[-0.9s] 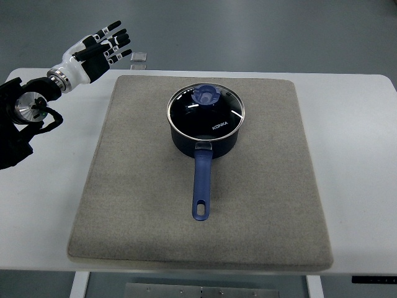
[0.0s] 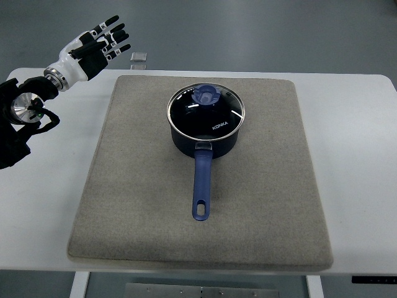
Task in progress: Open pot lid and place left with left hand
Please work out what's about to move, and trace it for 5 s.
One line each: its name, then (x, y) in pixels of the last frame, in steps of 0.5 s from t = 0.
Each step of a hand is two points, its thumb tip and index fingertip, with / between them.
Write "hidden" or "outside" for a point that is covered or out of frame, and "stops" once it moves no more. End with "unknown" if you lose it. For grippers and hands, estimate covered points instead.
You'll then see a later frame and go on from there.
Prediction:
white and black robot hand: (105, 43)/(118, 17) (120, 62)/(131, 27) (137, 80)/(148, 38) (156, 90)/(181, 55) (175, 100)/(214, 71) (186, 108)/(232, 85) (188, 111)/(229, 92) (189, 111)/(225, 96) (191, 108)/(222, 94) stops

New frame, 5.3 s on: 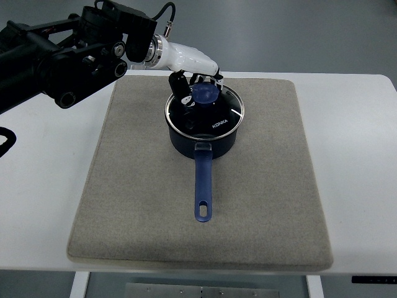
glass pot lid with blue knob: (205, 110) (190, 94) (146, 96) (108, 106) (123, 122) (128, 124) stops
white and black robot hand: (192, 104)/(221, 91) (179, 89)/(205, 76) (137, 92)/(159, 79) (98, 103)/(119, 89) (113, 119)/(132, 106) (118, 122)/(138, 105) (112, 124)/(146, 89) (111, 82)/(126, 46) (110, 40)/(106, 3) (94, 37)/(98, 7) (77, 35)/(90, 13)

